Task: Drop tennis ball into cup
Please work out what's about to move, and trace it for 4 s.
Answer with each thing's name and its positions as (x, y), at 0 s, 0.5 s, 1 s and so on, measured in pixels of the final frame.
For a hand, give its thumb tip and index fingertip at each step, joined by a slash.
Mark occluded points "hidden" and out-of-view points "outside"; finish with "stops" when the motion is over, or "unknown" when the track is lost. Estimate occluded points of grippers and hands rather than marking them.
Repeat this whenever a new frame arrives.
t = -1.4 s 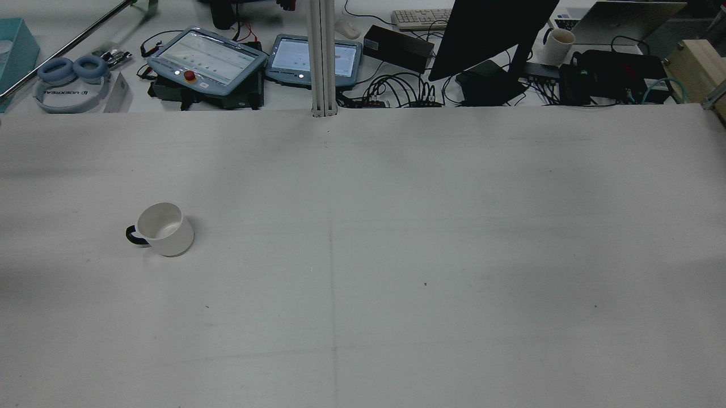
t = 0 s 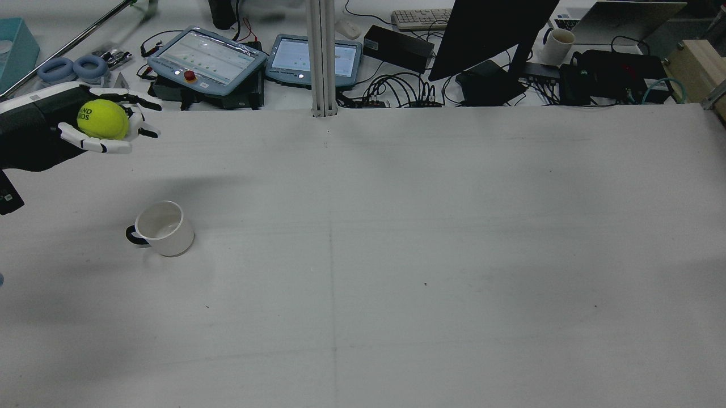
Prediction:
yellow tennis ball: (103, 120) (127, 154) (128, 154) (141, 172) (156, 195) (167, 213) (166, 219) (165, 225) (165, 229)
robot hand: (132, 148)/(162, 109) (154, 180)/(183, 142) (156, 179)/(183, 140) (158, 181)/(180, 129) (160, 184)/(178, 118) (150, 177)/(164, 100) (106, 133)/(114, 62) (61, 90)/(65, 24) (33, 63)/(34, 0)

